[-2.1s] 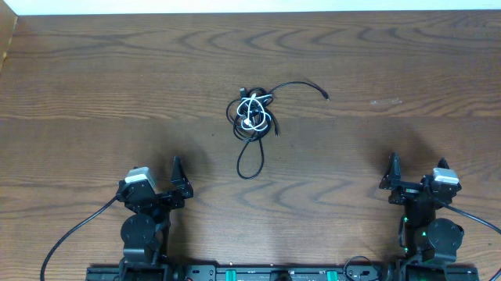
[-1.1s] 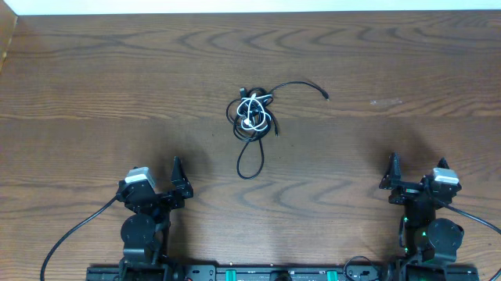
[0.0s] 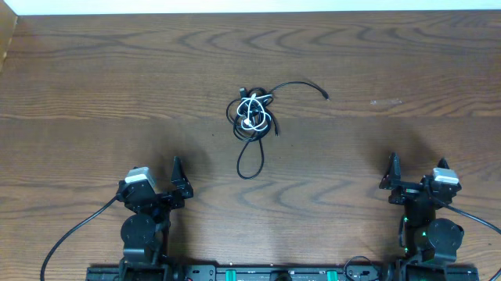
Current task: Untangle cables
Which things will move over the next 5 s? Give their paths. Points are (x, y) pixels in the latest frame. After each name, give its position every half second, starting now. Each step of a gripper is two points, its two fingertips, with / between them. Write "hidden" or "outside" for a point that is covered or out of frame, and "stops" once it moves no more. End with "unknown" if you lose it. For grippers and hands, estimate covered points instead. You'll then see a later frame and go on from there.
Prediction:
robot's left gripper: (140, 169)/(177, 160) (140, 164)/(178, 157) (136, 159)/(174, 152) (138, 143)/(178, 135) (152, 145)/(192, 135) (159, 140)/(198, 131) (174, 141)/(210, 133) (182, 147)/(212, 125) (186, 163)/(220, 142) (207, 150)/(239, 128) (227, 147)/(243, 137)

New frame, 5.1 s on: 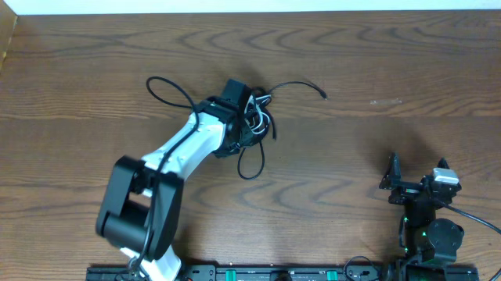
black cables: (257, 122) (256, 128) (254, 146) (257, 154) (243, 173) (228, 190) (233, 182) (232, 180) (231, 180) (235, 180) (257, 173)
white cable: (254, 115) (254, 123) (252, 140) (258, 147) (249, 164) (238, 180) (243, 168) (242, 166) (242, 166) (245, 166) (267, 162)
robot's left gripper: (230, 147)/(239, 142) (236, 150)/(237, 149) (229, 170)/(230, 169) (234, 169)/(235, 168) (228, 153)/(229, 152) (218, 161)/(219, 160) (224, 151)/(225, 151) (228, 149)/(229, 149) (228, 150)/(230, 149) (228, 155)/(229, 155) (271, 121)/(273, 121)
robot's right gripper: (395, 154)/(439, 161) (395, 154)/(439, 161) (395, 154)/(439, 161) (395, 154)/(439, 161) (395, 154)/(439, 161) (395, 154)/(439, 161) (395, 154)/(439, 161) (395, 154)/(439, 161) (392, 154)/(436, 159) (357, 167)/(370, 165) (353, 171)/(369, 163)

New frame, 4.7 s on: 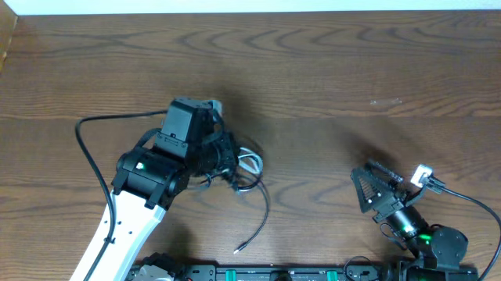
black cables: (237, 180) (271, 169) (293, 163) (307, 169) (320, 165) (331, 143) (341, 121) (328, 145) (312, 188) (304, 196) (300, 199)
white cable: (248, 165) (280, 160) (302, 157) (315, 164) (330, 160) (348, 141) (366, 122) (352, 135) (326, 171) (316, 176) (312, 178)
robot's left gripper: (238, 149)/(239, 148) (284, 121)/(285, 121) (300, 120)/(301, 120) (317, 137)/(317, 138) (338, 141)/(338, 142) (315, 164)/(316, 164) (231, 170)/(233, 171) (228, 153)/(256, 147) (273, 145)/(298, 147) (282, 152)/(306, 159) (295, 157)/(297, 158)
robot's right gripper: (355, 171)/(366, 163) (351, 169)/(371, 162) (347, 167)/(359, 161) (340, 168)/(347, 170) (333, 167)/(337, 170) (367, 145)/(367, 145) (390, 121)/(390, 121) (366, 131)/(366, 131) (345, 163)/(345, 163) (334, 161)/(334, 161) (321, 166)/(321, 166)

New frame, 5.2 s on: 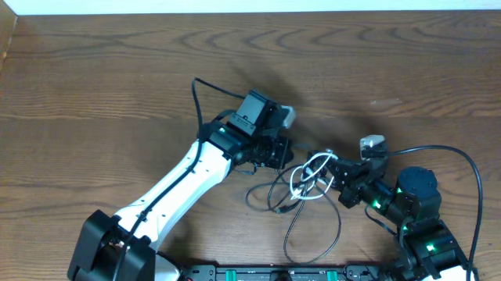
black cables: (298, 199) (301, 171) (345, 169) (305, 170) (276, 183) (267, 197) (267, 210) (276, 205) (289, 187) (290, 179) (291, 188)
white cable: (312, 177) (315, 162) (355, 160) (312, 163) (281, 176) (271, 189) (268, 203) (276, 198) (287, 176) (290, 169) (292, 179)
robot's left gripper: (286, 157)/(287, 157) (220, 148)/(222, 147) (180, 146)/(182, 144) (191, 154)/(209, 142) (208, 154)/(239, 142) (231, 154)/(265, 158) (251, 160)/(254, 161) (233, 152)/(235, 152) (246, 153)/(271, 153) (249, 151)/(274, 161) (261, 143)/(281, 154)
robot's right gripper: (330, 158)/(330, 158) (340, 158)/(340, 158) (372, 157)/(375, 158) (333, 155)/(333, 155) (306, 173)/(306, 173) (294, 174)/(294, 174) (297, 195)/(297, 195) (316, 173)/(316, 173) (317, 145)/(317, 145) (321, 143)/(321, 143) (320, 148)/(320, 148)

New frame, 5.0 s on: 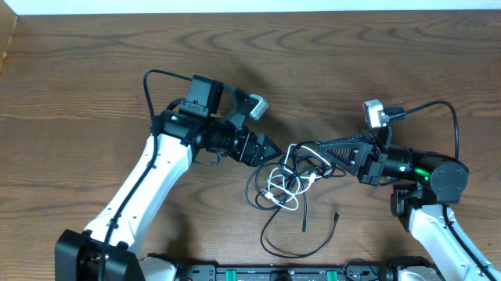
black cables: (291, 188) (291, 185) (288, 188) (290, 201) (289, 204) (283, 195) (256, 167) (251, 156) (273, 148) (294, 140) (303, 136)
white cable: (292, 179) (287, 175) (284, 181) (290, 197) (289, 198) (281, 187) (248, 160) (244, 149) (266, 142) (286, 133) (297, 134)
robot's left gripper: (261, 143)/(281, 154) (262, 150)/(279, 162) (259, 147)/(283, 165) (273, 163)/(287, 178) (288, 178)/(292, 185) (268, 167)/(269, 167) (219, 142)/(220, 141) (225, 139)/(227, 138) (253, 120)/(254, 119) (272, 118)/(273, 117) (278, 121)/(279, 120)
robot's right gripper: (320, 148)/(320, 148) (321, 154)/(321, 154) (316, 161)/(316, 161) (317, 159)/(317, 159) (318, 154)/(318, 154) (313, 147)/(313, 147) (336, 132)/(337, 132) (340, 132)/(348, 135) (317, 133)/(330, 134) (302, 142)/(311, 140) (317, 143)/(317, 143)

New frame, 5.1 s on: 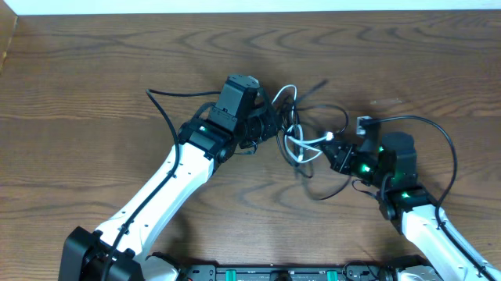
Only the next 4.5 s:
black cables: (304, 136) (316, 144) (333, 151) (333, 151) (338, 153) (334, 154) (317, 151) (299, 147) (293, 144) (295, 140)
white cable: (299, 134) (325, 147) (338, 155) (339, 155) (342, 158) (337, 158) (318, 151) (299, 145) (296, 141) (303, 138)
robot's left gripper: (278, 121)/(279, 120) (249, 128)/(250, 127) (251, 144)/(276, 128) (282, 166)/(308, 146) (303, 161)/(316, 147) (309, 168)/(318, 160) (312, 171)/(313, 170) (277, 166)/(278, 164) (266, 143)/(266, 142) (279, 143)/(280, 142)
robot's right gripper: (324, 144)/(324, 144) (366, 144)/(366, 144) (365, 142)/(368, 145) (364, 142)/(368, 146) (364, 142)/(368, 146) (364, 142)/(368, 146) (364, 142)/(368, 146) (364, 142)/(368, 147) (336, 149)/(340, 153) (296, 166)/(303, 176)

